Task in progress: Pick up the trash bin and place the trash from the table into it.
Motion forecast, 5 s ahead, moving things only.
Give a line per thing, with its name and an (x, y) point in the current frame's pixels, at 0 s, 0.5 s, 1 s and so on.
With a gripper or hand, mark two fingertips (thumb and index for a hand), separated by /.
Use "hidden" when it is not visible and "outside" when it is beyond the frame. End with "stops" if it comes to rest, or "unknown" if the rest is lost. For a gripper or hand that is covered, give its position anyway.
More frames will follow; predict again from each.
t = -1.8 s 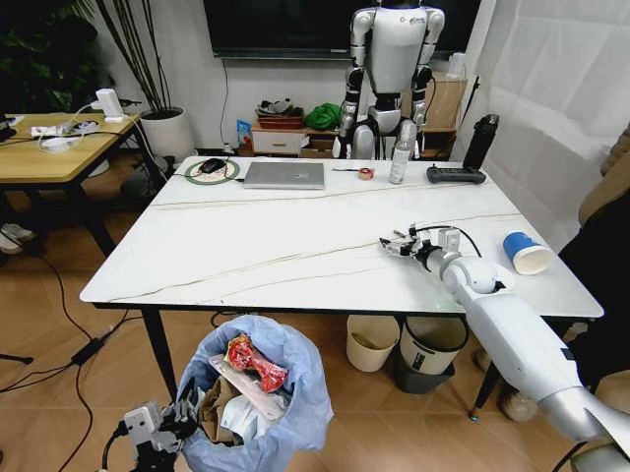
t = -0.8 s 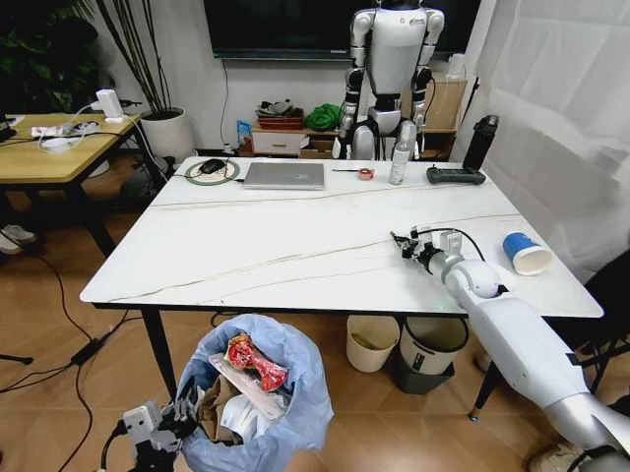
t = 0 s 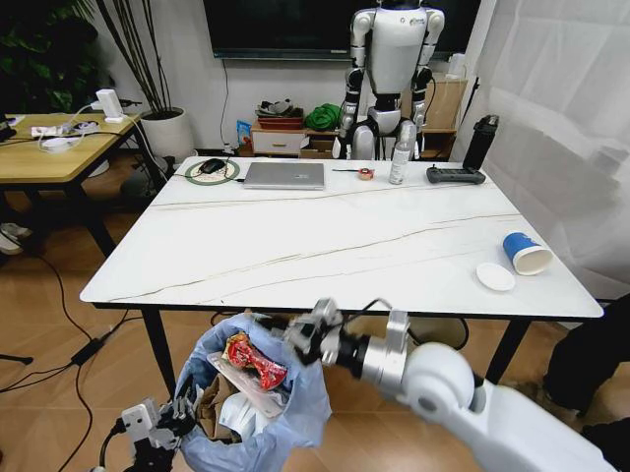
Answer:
trash bin with blue liner: (253, 395) (257, 396) (264, 397) (275, 407) (283, 413) (284, 413) (285, 413) (286, 413) (289, 413) (287, 414) (278, 412)
small wrapper scrap: (260, 316) (229, 351) (238, 351) (251, 359) (260, 366) (261, 365) (263, 364) (264, 364) (265, 366) (263, 367) (253, 367)
white cup lid: (495, 276) (495, 276) (495, 276) (495, 276) (489, 276) (475, 276) (457, 276) (436, 276) (415, 276) (401, 276) (400, 276)
blue paper cup: (528, 254) (528, 254) (528, 254) (528, 254) (522, 254) (508, 254) (490, 254) (471, 254) (450, 254) (437, 254) (436, 254)
dark smartphone: hidden hidden hidden hidden hidden hidden hidden (612, 330) (596, 326) (580, 334) (583, 335)
human hand on the left: outside outside outside outside outside (604, 398)/(600, 407) (601, 402)/(597, 411) (576, 393)/(572, 402) (557, 391)/(552, 399) (565, 365)/(555, 371) (594, 335)/(574, 339)
human hand on the right: outside outside outside outside outside outside outside (597, 316)/(612, 333) (586, 313)/(605, 339) (566, 318)/(589, 345) (566, 319)/(588, 343)
robot's left gripper: (188, 379)/(188, 379) (192, 378)/(192, 378) (200, 377)/(200, 377) (215, 385)/(215, 385) (225, 390)/(225, 390) (223, 389)/(223, 389) (225, 387)/(225, 387) (226, 387)/(226, 387) (227, 389)/(228, 389) (228, 389)/(228, 389) (213, 394)/(213, 394)
robot's right gripper: (261, 324)/(261, 325) (263, 347)/(255, 358) (385, 278)/(357, 287) (474, 302)/(437, 304) (477, 321)/(439, 320) (474, 324)/(437, 323) (475, 322)/(438, 321) (475, 321)/(439, 319) (474, 320)/(438, 320) (471, 317)/(436, 317) (448, 260)/(412, 268)

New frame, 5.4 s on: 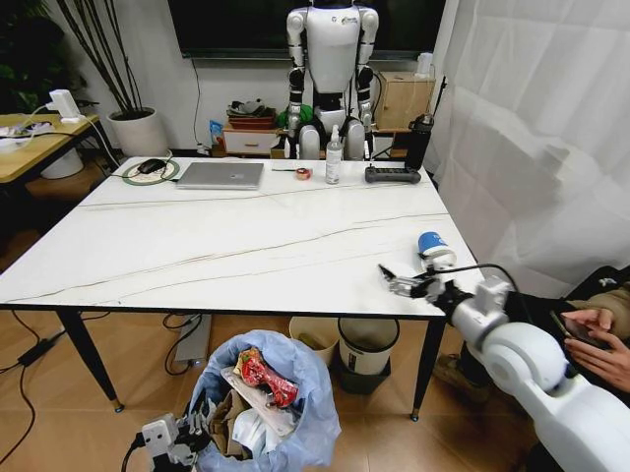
trash bin with blue liner: (266, 407) (270, 405) (271, 403) (270, 403) (269, 403) (267, 401) (262, 396) (263, 393) (267, 394) (271, 396) (275, 397)
small wrapper scrap: (239, 365) (242, 363) (243, 360) (242, 361) (242, 359) (240, 357) (234, 350) (235, 348) (240, 346) (244, 350) (246, 350)
white cup lid: (400, 276) (400, 276) (400, 276) (396, 273) (389, 268) (374, 265) (303, 282) (266, 337) (270, 351) (279, 368) (285, 374)
human hand on the left: (590, 333)/(565, 340) (584, 334)/(560, 341) (583, 336)/(557, 345) (578, 353)/(556, 358) (582, 383)/(572, 389) (577, 382)/(567, 386) (535, 374)/(536, 384) (534, 374)/(533, 383) (534, 374)/(533, 383) (534, 374)/(533, 383) (543, 375)/(537, 383)
robot's left gripper: (201, 392)/(201, 392) (205, 392)/(205, 392) (206, 391)/(206, 391) (205, 390)/(206, 390) (206, 389)/(206, 389) (203, 386)/(203, 386) (197, 379)/(197, 379) (200, 376)/(200, 376) (203, 374)/(203, 374) (207, 378)/(207, 378) (210, 379)/(210, 379)
robot's right gripper: (413, 258)/(380, 270) (396, 276)/(366, 288) (391, 276)/(370, 284) (386, 278)/(382, 280) (373, 273)/(373, 273) (364, 273)/(364, 273) (286, 303)/(286, 303) (260, 350)/(260, 350) (266, 366)/(262, 371) (316, 293)/(290, 308) (430, 269)/(393, 270)

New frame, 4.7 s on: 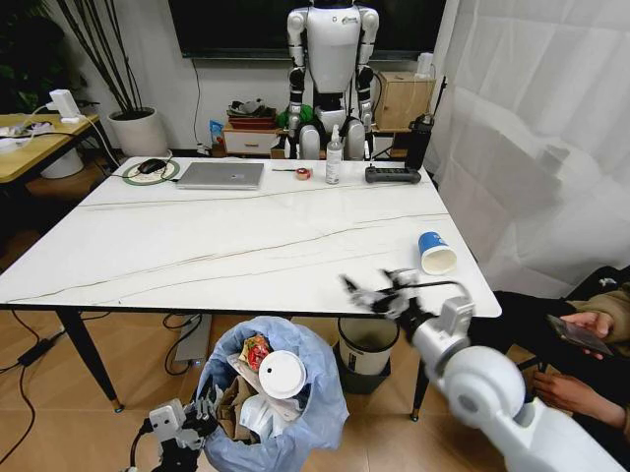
blue paper cup: (436, 254) (436, 254) (436, 253) (433, 251) (425, 248) (385, 235) (324, 279) (260, 337) (246, 356) (240, 356) (238, 358)
human hand on the left: (534, 374)/(533, 383) (547, 375)/(541, 383) (553, 375)/(547, 384) (555, 376)/(549, 384) (553, 376)/(548, 384) (541, 375)/(538, 384) (537, 374)/(534, 383) stops
robot's right gripper: (378, 272)/(345, 278) (433, 265)/(397, 266) (430, 259)/(398, 259) (421, 254)/(405, 254) (412, 255)/(412, 255) (386, 239)/(386, 239) (294, 324)/(294, 324) (253, 372)/(253, 373) (249, 382)/(249, 382) (266, 365)/(249, 386) (337, 316)/(304, 338)

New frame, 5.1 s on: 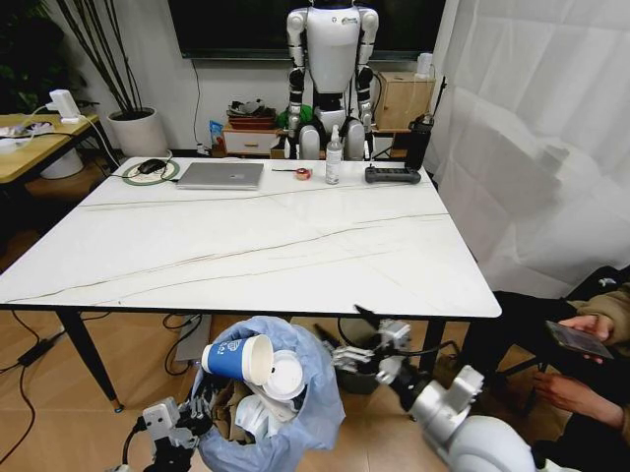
trash bin with blue liner: (268, 397) (262, 401) (257, 406) (257, 408) (260, 409) (263, 409) (264, 409) (260, 411) (255, 413) (251, 416) (246, 418)
white cup lid: (282, 375) (278, 380) (275, 386) (275, 388) (277, 388) (279, 388) (280, 389) (275, 391) (270, 394) (264, 398) (258, 400)
blue paper cup: (238, 359) (236, 362) (237, 366) (237, 368) (238, 369) (240, 370) (241, 370) (237, 373) (233, 377) (228, 382) (224, 386)
dark smartphone: (579, 339) (579, 340) (579, 340) (579, 340) (580, 341) (582, 340) (587, 336) (593, 331) (599, 326) (605, 322) (612, 316)
human hand on the left: (534, 374)/(533, 383) (534, 374)/(533, 383) (534, 374)/(533, 383) (534, 374)/(533, 383) (534, 374)/(533, 383) (536, 372)/(534, 381) (540, 369)/(538, 378) (543, 365)/(540, 374) (548, 361)/(546, 370) (553, 358)/(551, 367) (558, 354)/(556, 363)
human hand on the right: (558, 323)/(585, 356) (557, 323)/(585, 357) (557, 324)/(585, 357) (557, 324)/(585, 357) (558, 324)/(585, 358) (560, 323)/(588, 357) (565, 319)/(594, 353) (571, 314)/(601, 349) (577, 309)/(607, 344) (584, 304)/(613, 339) (590, 299)/(619, 334)
robot's left gripper: (204, 378)/(204, 378) (202, 377)/(202, 377) (202, 375)/(202, 375) (194, 372)/(194, 372) (201, 381)/(201, 381) (205, 382)/(206, 382) (206, 382)/(206, 382) (203, 386)/(203, 386) (202, 392)/(202, 392) (196, 400)/(196, 400) (193, 405)/(193, 405)
robot's right gripper: (355, 308)/(322, 327) (442, 312)/(404, 320) (462, 339)/(420, 343) stops

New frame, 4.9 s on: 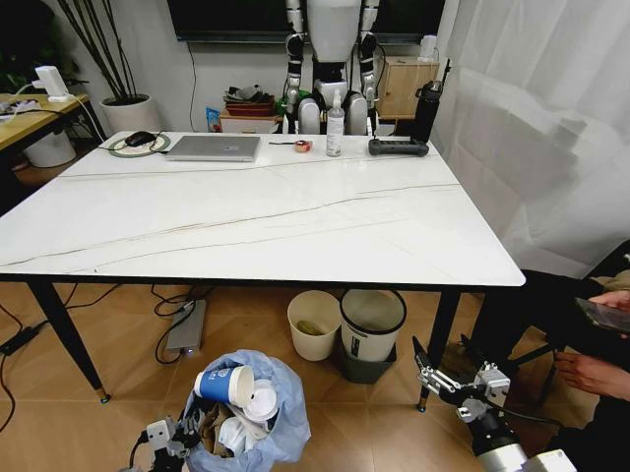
trash bin with blue liner: (247, 418) (243, 420) (239, 422) (238, 421) (237, 421) (233, 422) (234, 423) (233, 424) (225, 427) stops
white cup lid: (259, 400) (254, 402) (249, 403) (247, 401) (246, 402) (243, 404) (244, 405) (242, 407) (238, 414) stops
blue paper cup: (224, 385) (221, 389) (217, 392) (216, 390) (215, 391) (212, 395) (213, 395) (213, 397) (216, 402) stops
dark smartphone: (610, 318) (617, 311) (624, 304) (628, 299) hidden hidden hidden hidden hidden hidden hidden
human hand on the left: (557, 355)/(555, 364) (563, 351)/(561, 360) (569, 346)/(566, 356) (575, 341)/(572, 351) (580, 337)/(576, 348) stops
human hand on the right: (589, 300)/(618, 335) (596, 294)/(623, 328) (603, 287)/(628, 320) (610, 281)/(628, 312) (616, 276)/(628, 304) stops
robot's left gripper: (193, 403)/(194, 403) (190, 411)/(190, 411) (190, 412)/(190, 411) (189, 411)/(189, 411) (188, 411)/(188, 411) (184, 415)/(185, 415) (186, 415)/(186, 415) (183, 417)/(185, 416) (177, 421)/(182, 418) (127, 435)/(153, 424) (120, 335)/(170, 334)

